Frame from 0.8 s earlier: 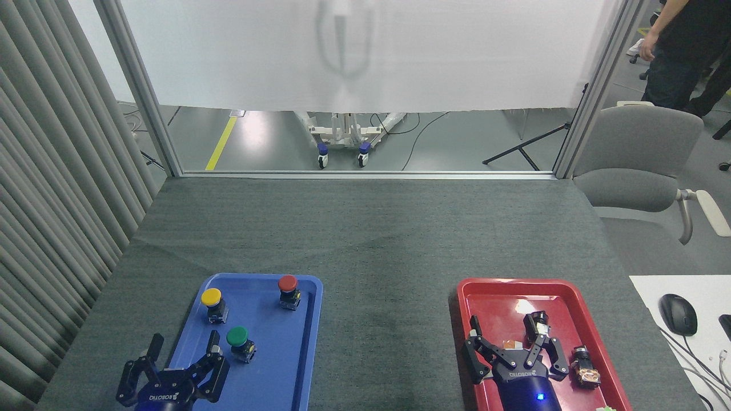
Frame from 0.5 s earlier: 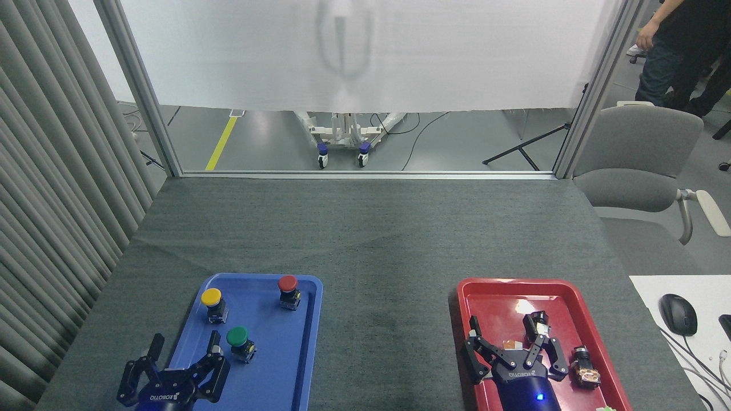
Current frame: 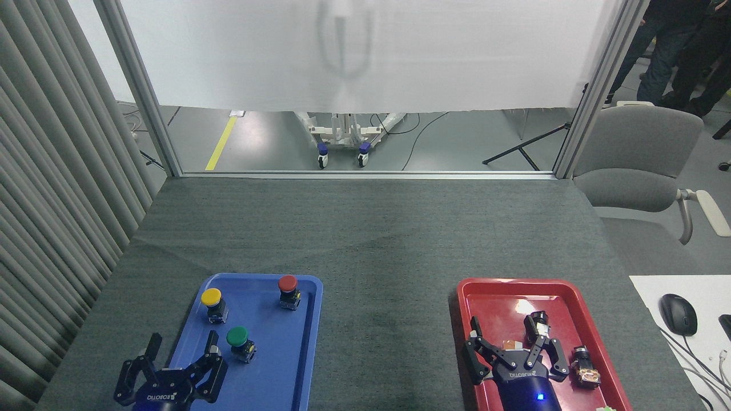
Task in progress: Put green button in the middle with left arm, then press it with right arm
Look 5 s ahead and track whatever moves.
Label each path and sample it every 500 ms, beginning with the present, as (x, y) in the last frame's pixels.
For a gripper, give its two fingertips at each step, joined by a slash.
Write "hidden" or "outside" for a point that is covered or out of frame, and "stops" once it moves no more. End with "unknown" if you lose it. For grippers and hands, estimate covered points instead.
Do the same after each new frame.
green push button: (240, 345) (240, 345) (240, 345) (240, 345) (240, 345) (239, 344) (238, 340) (327, 306) (382, 331) (383, 337) (384, 341)
robot's left gripper: (157, 332)/(209, 328) (155, 333)/(207, 330) (174, 337)/(224, 337) (181, 337)/(230, 338) (208, 344)/(253, 347) (214, 337)/(252, 339) (239, 338)/(239, 338) (327, 300)/(327, 300) (384, 327)/(384, 327) (366, 327)/(403, 350) (336, 318)/(381, 332)
robot's right gripper: (525, 318)/(476, 319) (525, 319)/(475, 321) (526, 318)/(477, 320) (530, 323)/(480, 324) (537, 325)/(486, 326) (536, 323)/(485, 323) (531, 319)/(480, 319) (534, 314)/(483, 314) (535, 316)/(485, 316) (535, 323)/(484, 323) (500, 318)/(474, 319)

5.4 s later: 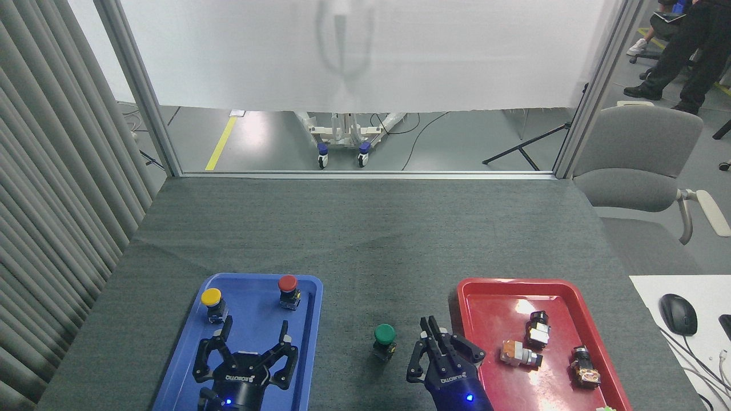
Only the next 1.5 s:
robot's left gripper: (228, 315)/(279, 318) (202, 312)/(254, 313) (206, 320)/(257, 322) (206, 312)/(256, 315)
robot's right gripper: (427, 320)/(427, 320) (399, 316)/(399, 316) (391, 333)/(391, 333) (393, 324)/(391, 325)

